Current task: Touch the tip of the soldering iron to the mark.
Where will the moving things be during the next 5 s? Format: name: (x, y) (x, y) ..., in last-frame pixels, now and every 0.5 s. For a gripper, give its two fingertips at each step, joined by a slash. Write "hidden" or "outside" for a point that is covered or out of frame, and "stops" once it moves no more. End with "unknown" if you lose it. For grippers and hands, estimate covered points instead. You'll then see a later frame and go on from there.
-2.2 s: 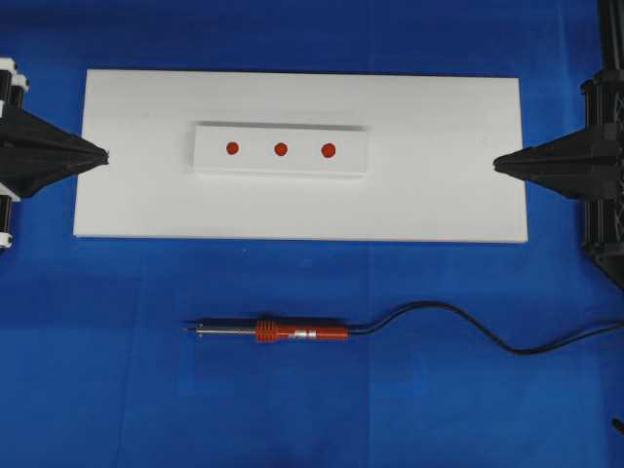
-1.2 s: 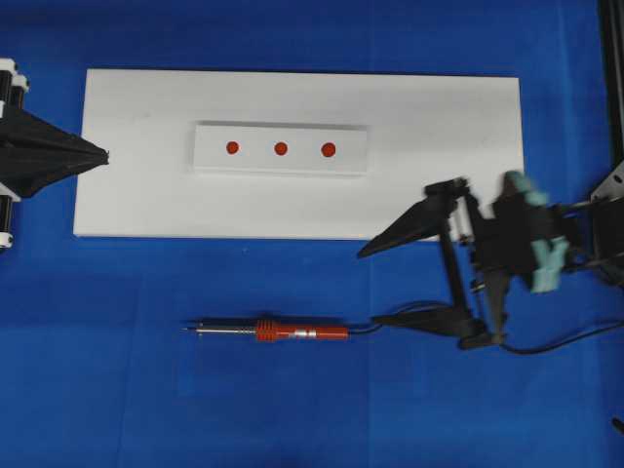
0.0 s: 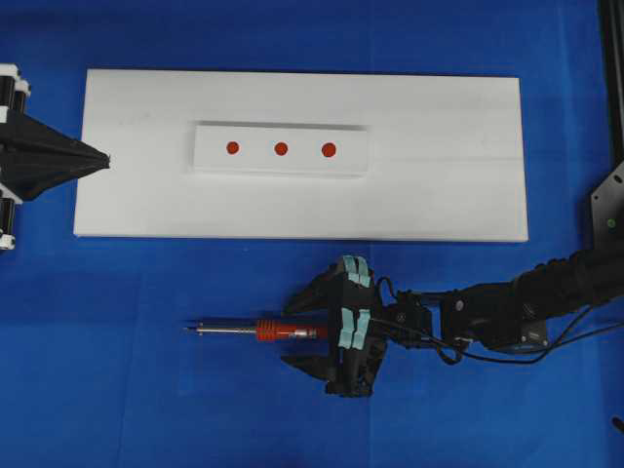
red-handled soldering iron: (267, 331) (268, 331) (270, 332) (286, 324) (292, 255) (299, 187) (306, 121) (328, 130) (337, 132) stops
robot's right gripper: (285, 365)/(293, 311) (290, 338)/(291, 330) (292, 339)/(293, 330) (313, 331)/(312, 321) (320, 322)/(319, 312) (320, 203)/(320, 193) (330, 131)/(331, 122) (349, 137)/(350, 128) (362, 141)/(362, 132) stops

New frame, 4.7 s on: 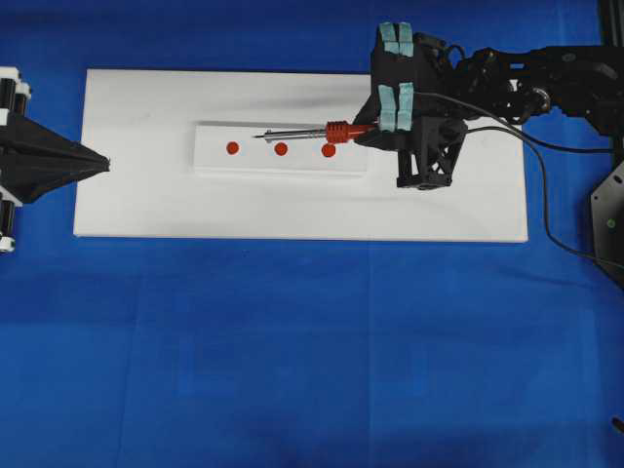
red-handled soldering iron: (338, 132) (330, 133) (313, 140) (311, 140) (311, 141) (311, 142) (312, 143) (312, 145) (318, 124) (327, 112) (353, 117)
robot's right gripper: (362, 140)/(362, 132) (353, 141)/(354, 132) (333, 147)/(333, 139) (332, 148)/(333, 140) (332, 148)/(333, 141) (332, 149)/(333, 142) (332, 149)/(333, 142) (334, 153)/(335, 145) (343, 126)/(344, 117) (346, 121)/(347, 112) (382, 130)/(383, 121)

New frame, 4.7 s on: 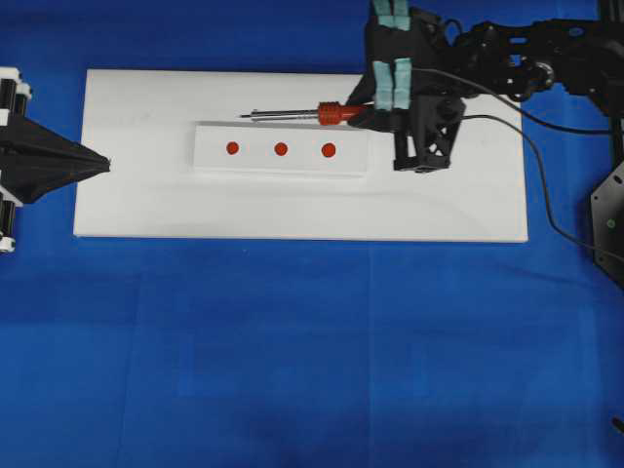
red-handled soldering iron: (331, 113) (369, 119) (384, 123) (382, 125) (377, 132) (369, 138) (361, 141) stops
robot's right gripper: (355, 122)/(356, 113) (404, 133)/(404, 124) (408, 132)/(409, 124) (408, 132)/(408, 124) (405, 137)/(406, 129) (390, 147)/(390, 139) (382, 151)/(383, 143) stops

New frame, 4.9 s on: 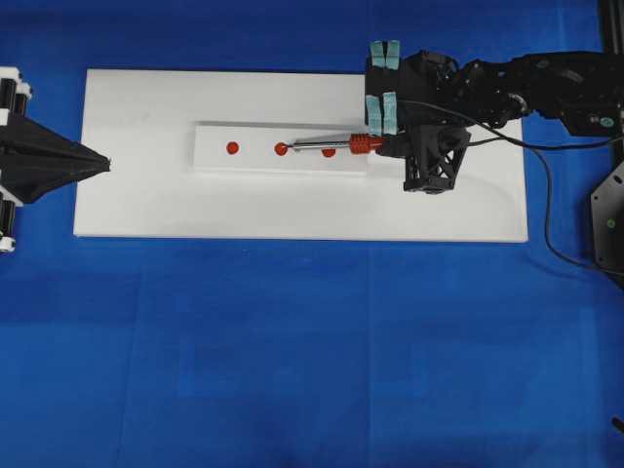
red-handled soldering iron: (361, 143) (361, 135) (364, 114) (383, 109) (420, 112) (437, 112) (434, 117) (425, 127) (412, 143) (409, 149) (409, 149)
robot's right gripper: (382, 152)/(383, 145) (383, 144)/(384, 136) (389, 116)/(389, 107) (397, 116)/(398, 107) (450, 128)/(451, 119) (461, 123)/(463, 114) (461, 124)/(462, 115) (448, 138)/(449, 130) (432, 157)/(433, 149) stops

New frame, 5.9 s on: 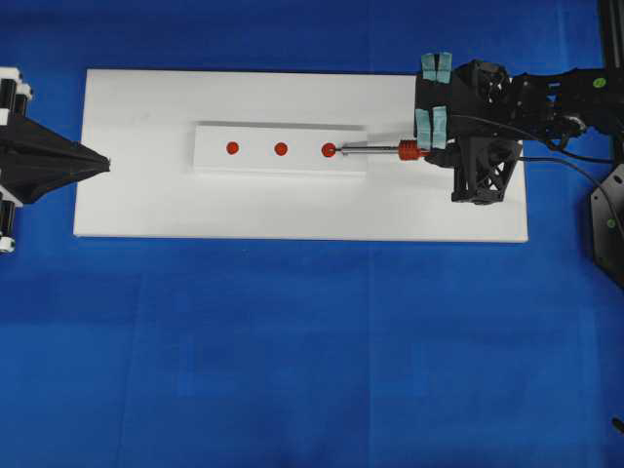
red-handled soldering iron: (409, 149) (410, 150) (418, 132) (424, 121) (427, 154) (427, 214) (424, 277) (390, 309) (302, 315) (274, 321) (267, 329)
robot's left gripper: (105, 158)/(105, 164) (105, 158)/(105, 164) (105, 158)/(104, 164) (105, 158)/(104, 164) (105, 160)/(104, 165) (105, 160)/(104, 166) (105, 160)/(104, 166) (104, 160)/(104, 166) (103, 163)/(102, 169) (101, 173)/(100, 178) (102, 173)/(101, 179)
robot's right gripper: (432, 160)/(433, 152) (432, 160)/(433, 152) (440, 143)/(441, 135) (451, 130)/(452, 121) (451, 130)/(452, 121) (456, 194)/(456, 185) (454, 284)/(455, 274) (431, 316)/(432, 306) (334, 319)/(336, 310) (294, 324)/(296, 315) (288, 337)/(289, 328)

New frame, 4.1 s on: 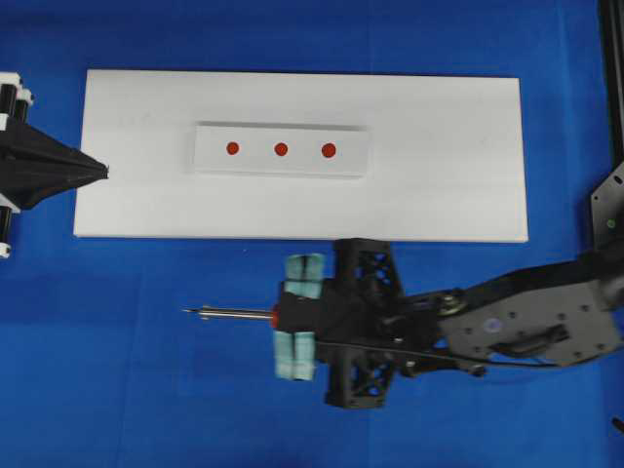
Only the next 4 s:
red-handled soldering iron: (282, 316) (272, 323) (266, 331) stops
robot's right gripper: (315, 322)/(317, 312) (293, 326)/(294, 316) (286, 339)/(287, 330) (284, 343)/(285, 334) (282, 358)/(286, 320) (282, 371)/(290, 306) (293, 355)/(302, 284) (290, 219)/(307, 152) (338, 173)/(358, 105)

